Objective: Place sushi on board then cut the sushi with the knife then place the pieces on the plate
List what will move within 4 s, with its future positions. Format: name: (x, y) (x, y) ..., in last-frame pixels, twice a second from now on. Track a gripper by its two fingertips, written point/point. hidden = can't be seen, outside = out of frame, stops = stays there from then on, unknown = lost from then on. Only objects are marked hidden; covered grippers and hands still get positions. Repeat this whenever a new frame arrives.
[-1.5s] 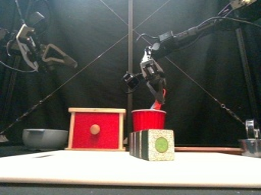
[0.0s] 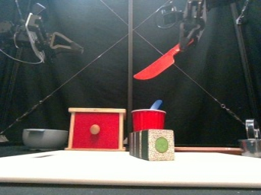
red plastic knife: (162, 64) (162, 60) (157, 73) (149, 86) (146, 88) (143, 90) (140, 91) stops
robot's left gripper: (75, 51)/(75, 51) (72, 37)/(72, 36) (80, 50)/(73, 38) (90, 66)/(85, 55) (98, 79)/(95, 70) (103, 86)/(101, 77) (105, 94)/(103, 88) (104, 96)/(103, 91) (103, 103)/(101, 99)
robot's right gripper: (178, 49)/(178, 51) (190, 49)/(190, 51) (189, 62)/(188, 64) (181, 75)/(180, 76) (177, 75)/(176, 77) (177, 76)/(176, 77) (173, 77)/(173, 79) stops

